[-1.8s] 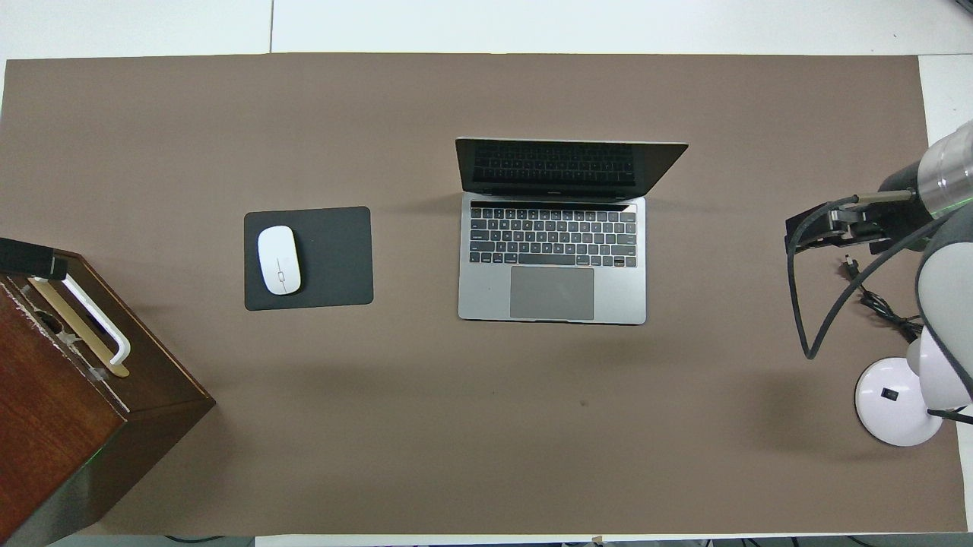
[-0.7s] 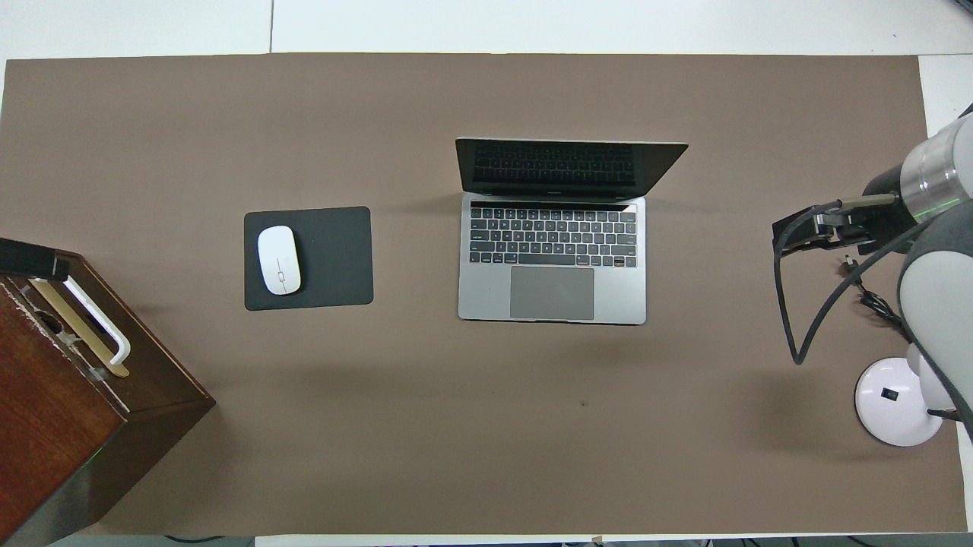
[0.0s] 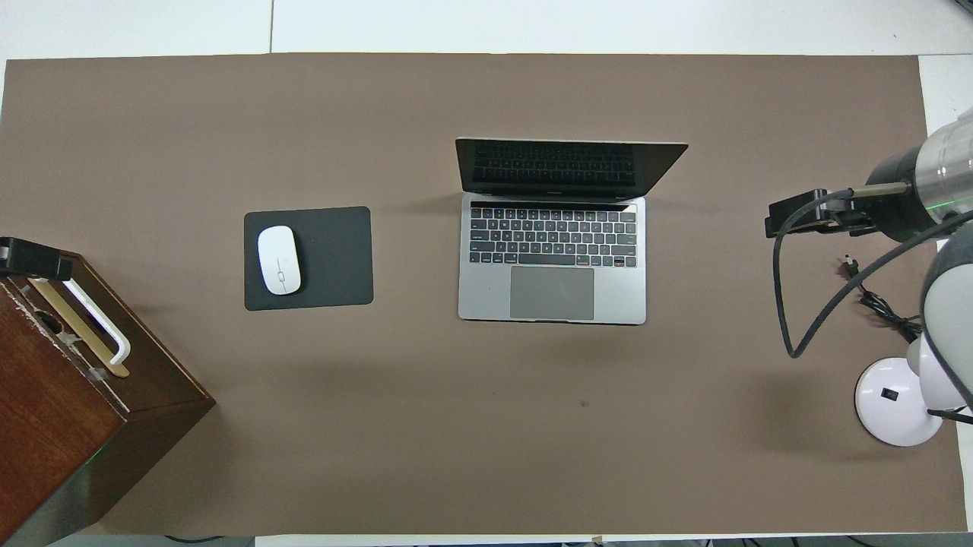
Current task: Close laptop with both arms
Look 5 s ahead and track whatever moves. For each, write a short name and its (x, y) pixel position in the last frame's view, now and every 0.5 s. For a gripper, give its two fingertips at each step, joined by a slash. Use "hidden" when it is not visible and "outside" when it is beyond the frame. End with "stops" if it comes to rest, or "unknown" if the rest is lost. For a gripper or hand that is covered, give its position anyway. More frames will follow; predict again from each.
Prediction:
robot's left gripper: (62, 269)/outside (38, 254)/(37, 255) (61, 247)/(61, 247) (147, 215)/(147, 216) (262, 230)/(262, 231) (354, 252)/(354, 252) (441, 273)/(441, 273) (466, 287)/(466, 287) (475, 288)/(474, 288) stops
robot's right gripper: (850, 226)/(772, 227) (832, 213)/(755, 227) (802, 214)/(761, 222) (777, 200)/(777, 200) (758, 163)/(757, 163) (708, 123)/(708, 124) (686, 95)/(685, 96) (661, 98)/(660, 98) (644, 98)/(643, 99) (622, 103)/(622, 103) (604, 117)/(604, 117)

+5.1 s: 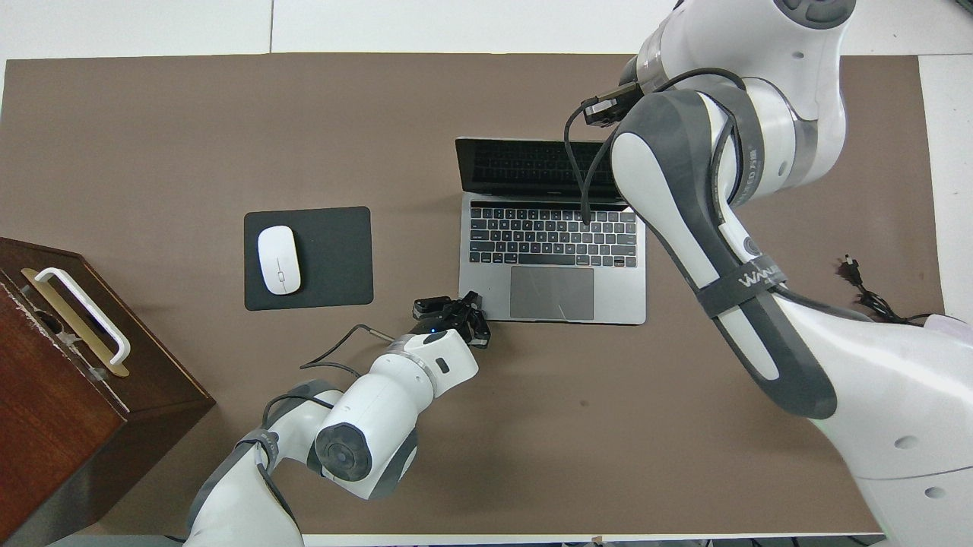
silver laptop: (558, 231) (558, 232) (557, 242) (555, 251) stops
robot's right gripper: (605, 118)/(604, 118) (598, 139)/(598, 139) (589, 163)/(588, 163) (586, 201)/(585, 201) (589, 224)/(589, 224) (590, 234)/(590, 234) (592, 242)/(592, 242) (593, 248)/(593, 248) (593, 254)/(593, 254) stops

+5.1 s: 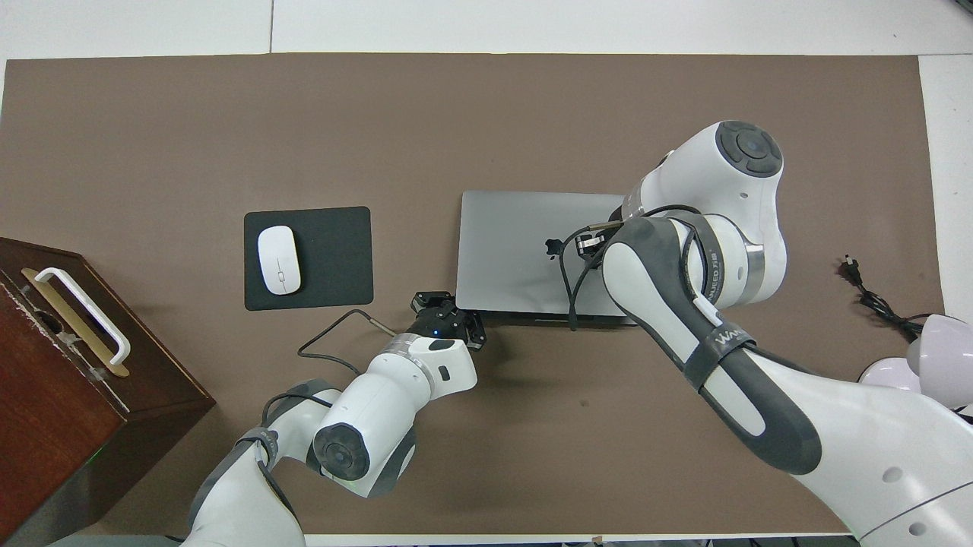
robot's left gripper: (472, 291)/(472, 290) (472, 291)/(472, 290) (472, 290)/(471, 290) (462, 293)/(461, 293) (438, 316)/(438, 316) (359, 353)/(358, 353) (292, 369)/(245, 350) (161, 335)/(88, 330) (77, 309)/outside (79, 267)/(0, 268) (56, 261)/outside
robot's right gripper: (592, 260)/(592, 260) (596, 244)/(595, 244) (617, 234)/(609, 235) (688, 222)/(630, 233) (769, 224)/(699, 234) (818, 232)/(742, 243) (834, 236)/(758, 244) (856, 223)/(780, 226) (871, 218)/(793, 222) (877, 216)/(799, 219) (882, 215)/(803, 218)

